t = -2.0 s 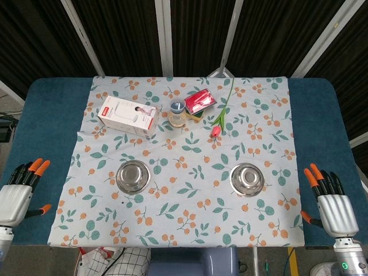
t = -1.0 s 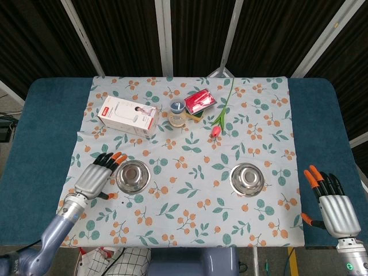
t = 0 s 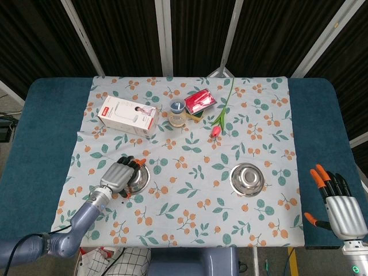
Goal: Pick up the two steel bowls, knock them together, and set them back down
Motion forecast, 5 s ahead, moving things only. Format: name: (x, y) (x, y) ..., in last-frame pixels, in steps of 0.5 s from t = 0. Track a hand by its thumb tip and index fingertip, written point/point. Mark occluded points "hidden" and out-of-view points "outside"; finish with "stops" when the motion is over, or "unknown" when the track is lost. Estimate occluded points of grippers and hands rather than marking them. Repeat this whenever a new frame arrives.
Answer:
steel bowl: (133, 177) (133, 177) (131, 164) (113, 156) (109, 154) (109, 154) (108, 154) (109, 153) (113, 152) (121, 146) (139, 141)
steel bowl: (247, 179) (247, 179) (247, 179) (247, 179) (247, 181) (246, 185) (246, 186) (247, 186) (248, 174) (249, 154) (242, 145)
left robot hand: (130, 193)/(145, 160) (133, 192)/(144, 164) (129, 181)/(141, 148) (113, 174)/(122, 138) (110, 171)/(119, 136) (110, 170)/(119, 135) (110, 170)/(118, 136) (112, 170)/(119, 135) (115, 168)/(122, 133) (125, 164)/(129, 127) (144, 160)/(144, 122)
right robot hand: (305, 213)/(311, 170) (306, 213)/(312, 170) (287, 211)/(286, 169) (243, 207)/(235, 170) (243, 200)/(229, 164) (242, 200)/(228, 164) (242, 199)/(231, 171) (244, 199)/(235, 174) (243, 187)/(237, 160) (243, 165)/(243, 136) (242, 148)/(240, 126)

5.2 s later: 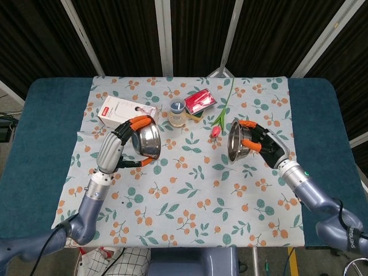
steel bowl: (147, 139) (165, 140) (180, 141) (186, 141) (189, 139) (186, 141) (189, 144) (192, 145) (189, 147) (171, 158) (155, 175)
steel bowl: (239, 141) (220, 145) (203, 148) (203, 149) (204, 151) (211, 149) (207, 151) (206, 151) (218, 149) (236, 156) (246, 170)
left robot hand: (152, 159)/(151, 120) (171, 161)/(170, 121) (185, 163)/(185, 122) (191, 162)/(191, 122) (193, 159)/(194, 120) (191, 162)/(192, 121) (192, 165)/(194, 123) (197, 166)/(198, 124) (194, 169)/(197, 127) (173, 179)/(181, 138) (154, 194)/(166, 158)
right robot hand: (241, 141)/(239, 122) (221, 145)/(218, 125) (204, 148)/(201, 128) (204, 150)/(200, 129) (205, 151)/(202, 131) (213, 148)/(211, 129) (209, 150)/(206, 131) (206, 150)/(202, 130) (215, 149)/(212, 129) (230, 160)/(229, 138) (238, 179)/(236, 155)

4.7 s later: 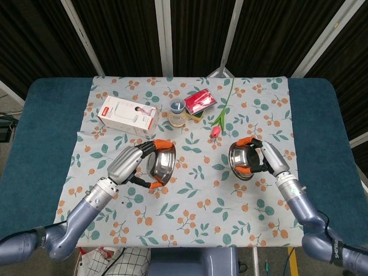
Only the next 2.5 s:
steel bowl: (162, 163) (151, 183) (142, 193) stops
steel bowl: (244, 161) (247, 175) (238, 188) (230, 189) (227, 189) (227, 189)
left robot hand: (162, 183)/(173, 144) (148, 201)/(162, 167) (135, 207)/(154, 171) (132, 206)/(150, 169) (122, 205)/(137, 165) (89, 207)/(100, 165)
right robot hand: (236, 168)/(236, 144) (239, 187)/(236, 162) (232, 201)/(224, 162) (221, 200)/(218, 164) (221, 201)/(220, 163) (246, 197)/(247, 157)

